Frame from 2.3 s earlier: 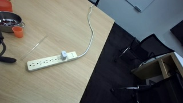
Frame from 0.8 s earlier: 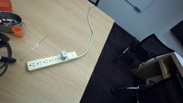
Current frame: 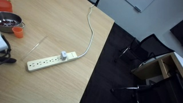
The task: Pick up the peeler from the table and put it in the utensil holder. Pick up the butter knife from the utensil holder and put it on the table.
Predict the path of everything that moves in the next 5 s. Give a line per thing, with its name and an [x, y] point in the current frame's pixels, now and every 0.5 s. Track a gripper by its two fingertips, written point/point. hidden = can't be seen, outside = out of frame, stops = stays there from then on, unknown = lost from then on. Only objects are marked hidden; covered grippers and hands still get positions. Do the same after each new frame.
black-handled peeler: [4, 59] [5, 58] [6, 56] [5, 55] [2, 49] [4, 35] [4, 21] hidden hidden hidden hidden

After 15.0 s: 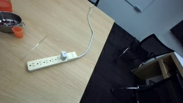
silver butter knife: hidden hidden hidden hidden hidden hidden hidden hidden hidden [2, 16] [10, 22]

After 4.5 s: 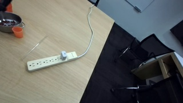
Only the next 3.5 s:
silver butter knife: [1, 15] [10, 22] [18, 28] [24, 33] [25, 34] [25, 36] [26, 38] [27, 41]
robot gripper: outside outside outside [11, 34]/[11, 32] [12, 37]/[12, 35] [14, 40]/[13, 38] [15, 44]/[14, 42] [16, 48]/[15, 46]

